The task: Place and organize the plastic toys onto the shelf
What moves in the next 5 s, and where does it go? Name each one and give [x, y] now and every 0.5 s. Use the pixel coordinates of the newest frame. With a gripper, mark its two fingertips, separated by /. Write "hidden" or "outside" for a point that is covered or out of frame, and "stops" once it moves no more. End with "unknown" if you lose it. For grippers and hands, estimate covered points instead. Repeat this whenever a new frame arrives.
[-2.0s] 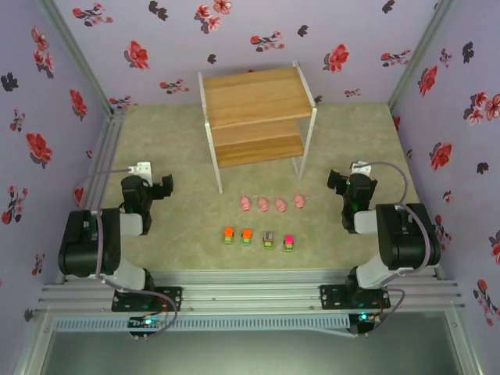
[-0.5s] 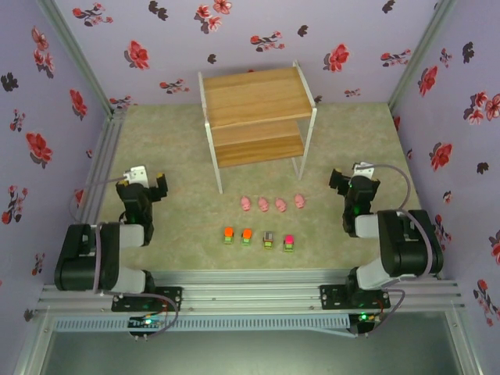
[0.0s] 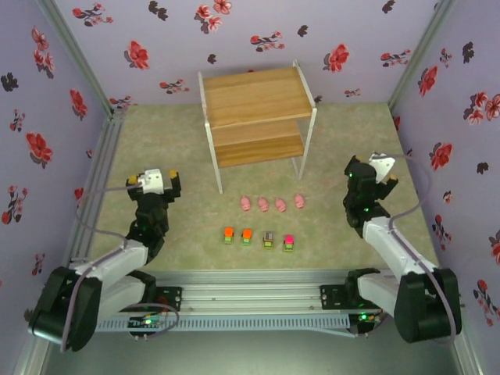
robot's left gripper: [138, 175]/[169, 170] [158, 180]/[189, 176] [174, 197]/[202, 197] [181, 199]/[207, 201] [202, 202]/[226, 209] [212, 206]/[232, 213] [219, 208]/[238, 217] [221, 208]/[240, 217] stops
robot's right gripper: [363, 160]/[388, 175] [357, 179]/[385, 196] [319, 210]/[344, 215] [293, 230]/[318, 231] [280, 242]/[301, 243] [280, 247]/[297, 248] [282, 247]/[297, 249] stops

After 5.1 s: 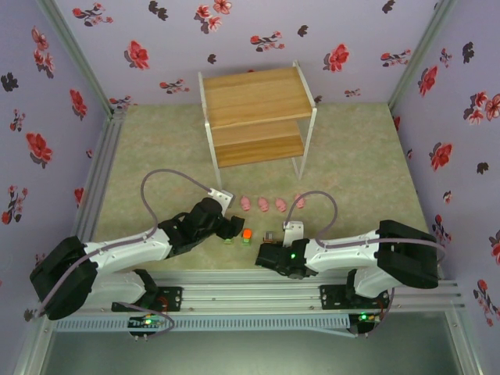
robot's left gripper: [223, 209]/[241, 218] [223, 210]/[241, 218] [223, 210]/[241, 218] [223, 209]/[242, 218] [225, 210]/[243, 219] [225, 209]/[243, 218] [226, 209]/[244, 218] [227, 208]/[245, 218] [234, 211]/[251, 223] stops
robot's right gripper: [285, 245]/[295, 246] [285, 244]/[295, 245] [286, 245]/[294, 245] [288, 243]/[295, 243] [288, 230]/[295, 231] [288, 208]/[295, 208] [290, 186]/[297, 185] [289, 171]/[296, 170] [285, 160]/[292, 160] [286, 154]/[293, 153] [285, 152]/[292, 151]

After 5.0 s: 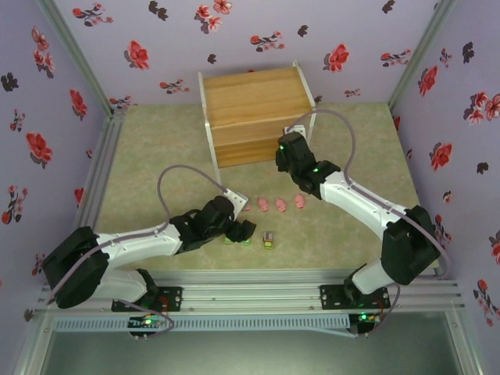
robot's left gripper: [236, 212]/[253, 223] [237, 213]/[254, 225] [238, 214]/[254, 226] [238, 214]/[254, 226] [238, 214]/[254, 226] [238, 214]/[254, 226] [238, 211]/[254, 223] [233, 207]/[251, 218] [229, 209]/[247, 219] [223, 208]/[242, 216] [220, 207]/[238, 215]
robot's right gripper: [285, 152]/[292, 151] [286, 152]/[293, 151] [287, 148]/[295, 148] [285, 148]/[295, 148] [282, 149]/[295, 148] [282, 148]/[296, 147] [284, 157]/[298, 156] [287, 172]/[299, 172] [280, 196]/[293, 195] [266, 221]/[278, 220] [263, 233]/[276, 233]

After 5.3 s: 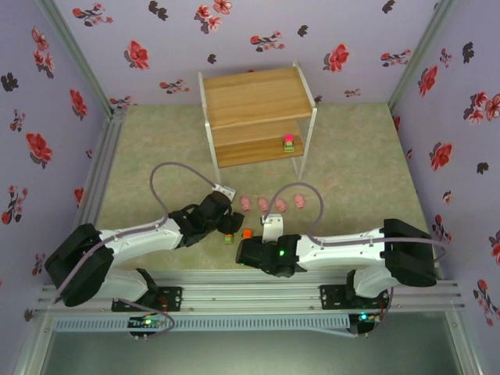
robot's left gripper: [220, 208]/[239, 215] [222, 209]/[240, 217] [222, 209]/[241, 217] [222, 209]/[241, 217] [224, 209]/[242, 217] [224, 209]/[242, 217] [224, 209]/[242, 217] [224, 209]/[242, 217] [224, 210]/[243, 218] [226, 211]/[244, 219] [230, 211]/[247, 219]
robot's right gripper: [260, 240]/[273, 239] [261, 242]/[276, 243] [261, 243]/[276, 245] [263, 244]/[277, 245] [262, 242]/[275, 243] [264, 242]/[274, 243] [265, 242]/[274, 243] [265, 242]/[273, 243] [265, 240]/[272, 241] [267, 234]/[274, 235] [280, 226]/[288, 227]

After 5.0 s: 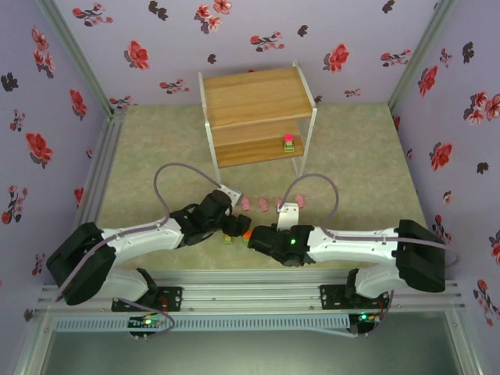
robot's right gripper: [280, 226]/[288, 227] [288, 215]/[295, 215] [287, 197]/[295, 197] [283, 179]/[291, 179] [278, 164]/[285, 164] [275, 156]/[282, 156] [273, 155]/[280, 155] [272, 153]/[279, 153] stops

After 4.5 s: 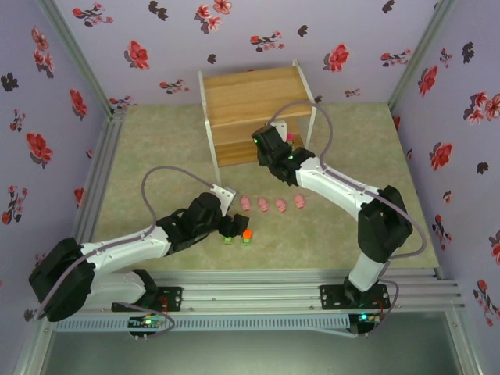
robot's left gripper: [229, 208]/[247, 217] [229, 207]/[247, 216] [229, 207]/[247, 216] [229, 207]/[247, 216] [229, 208]/[247, 217] [228, 207]/[246, 216] [224, 207]/[243, 216] [222, 207]/[241, 216] [219, 207]/[238, 215] stops
robot's right gripper: [270, 149]/[277, 149] [270, 149]/[278, 150] [268, 150]/[279, 150] [268, 150]/[280, 149] [271, 152]/[283, 152] [271, 156]/[283, 156] [271, 163]/[283, 163] [270, 178]/[281, 177] [267, 193]/[278, 192] [258, 207]/[268, 206] [252, 222]/[262, 221]

